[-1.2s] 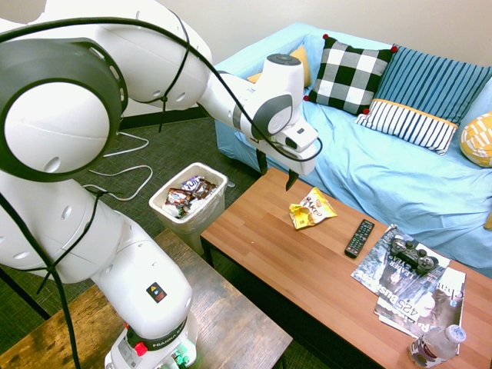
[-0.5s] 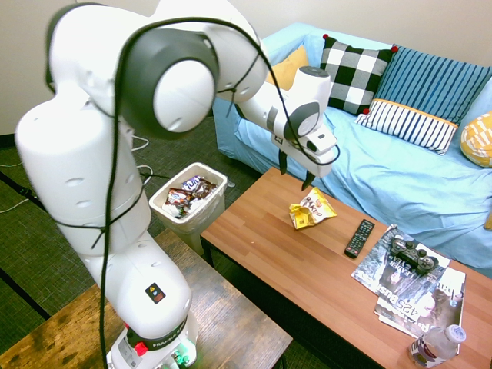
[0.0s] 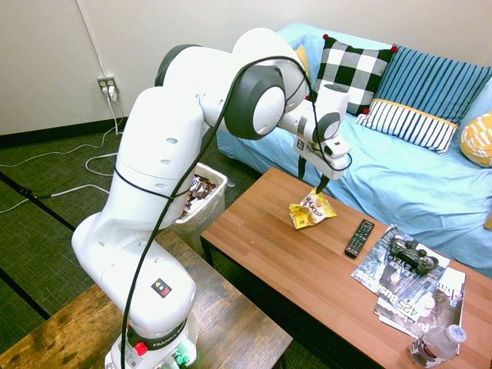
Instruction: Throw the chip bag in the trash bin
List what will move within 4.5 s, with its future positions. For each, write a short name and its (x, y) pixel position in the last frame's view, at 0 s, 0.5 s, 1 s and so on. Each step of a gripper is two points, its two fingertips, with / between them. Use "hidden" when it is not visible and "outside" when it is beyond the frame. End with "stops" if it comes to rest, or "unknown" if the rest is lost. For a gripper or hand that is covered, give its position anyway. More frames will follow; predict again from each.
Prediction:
yellow chip bag: (312, 210) (312, 210) (312, 210) (312, 210) (313, 211) (310, 203) (288, 175) (235, 165) (205, 165) (203, 167)
gripper: (317, 192)/(303, 179) (313, 201)/(300, 190) (317, 210)/(304, 198) (317, 210)/(304, 199) (316, 210)/(309, 202) (316, 204)/(313, 202) (284, 160)/(284, 160) (228, 147)/(228, 147) (200, 159)/(200, 159) (202, 159)/(202, 159)

